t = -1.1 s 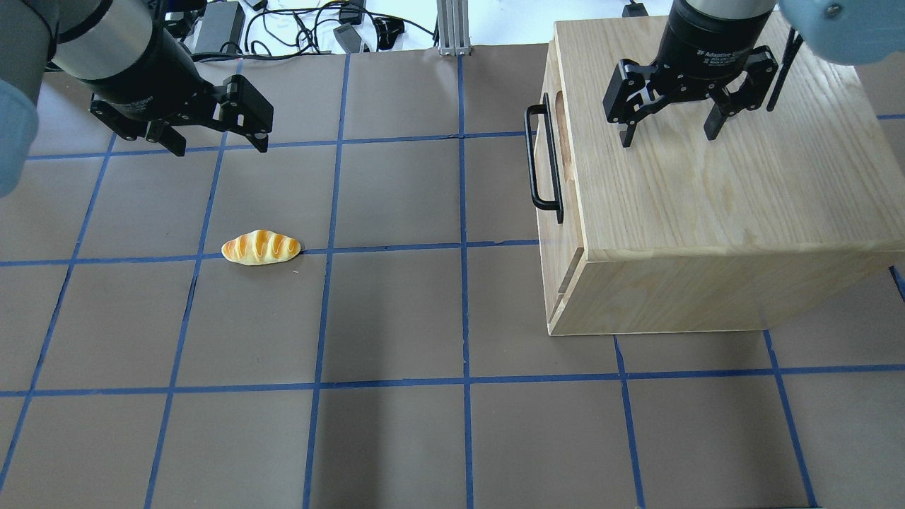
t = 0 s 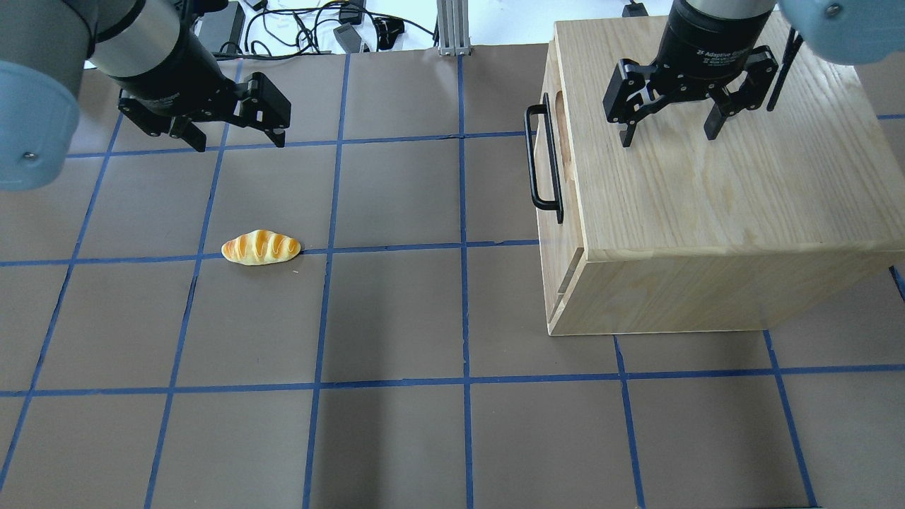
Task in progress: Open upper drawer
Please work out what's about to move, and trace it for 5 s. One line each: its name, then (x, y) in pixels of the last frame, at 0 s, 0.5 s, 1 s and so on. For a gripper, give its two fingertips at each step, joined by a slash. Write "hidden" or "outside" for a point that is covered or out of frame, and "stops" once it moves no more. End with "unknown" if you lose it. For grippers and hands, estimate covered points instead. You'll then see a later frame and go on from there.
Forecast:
wooden drawer with black handle: (687, 161) (687, 161) (687, 161) (687, 161) (687, 161) (687, 161) (687, 161) (687, 161) (685, 161) (674, 161) (656, 162)
robot's left gripper: (218, 141)/(290, 136) (286, 141)/(353, 129) (399, 154)/(455, 119) (461, 171)/(510, 130) (483, 182)/(533, 142) (486, 182)/(539, 147) (484, 183)/(539, 152) (484, 186)/(539, 158) (478, 185)/(535, 162) (466, 180)/(524, 163) (448, 180)/(505, 164)

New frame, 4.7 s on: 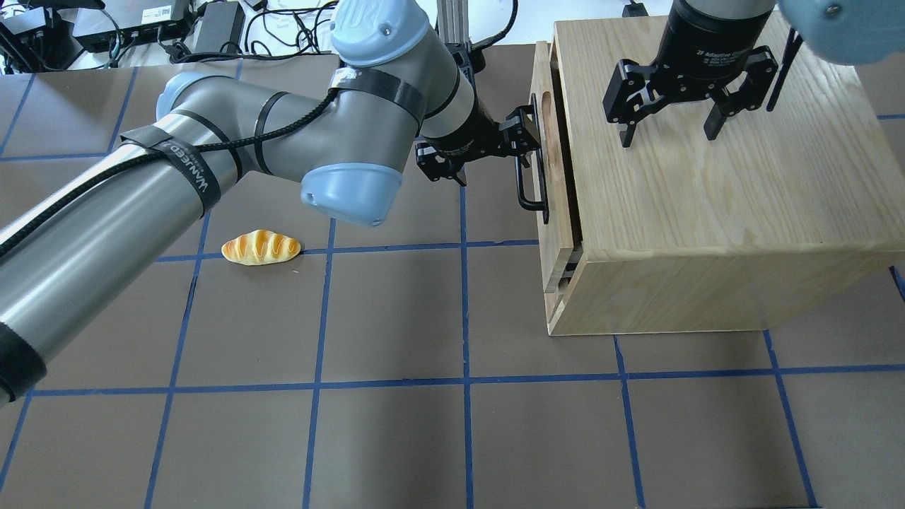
wooden drawer with black handle: (672, 161) (648, 162) (626, 163) (601, 164) (573, 166) (567, 167) stops
robot's left gripper: (461, 180)/(519, 163) (442, 179)/(500, 164) (422, 179)/(479, 166) (387, 178)/(444, 167) (362, 177)/(418, 167) (346, 175)/(401, 166) (315, 169)/(372, 157) (212, 150)/(282, 144) (178, 151)/(254, 148) stops

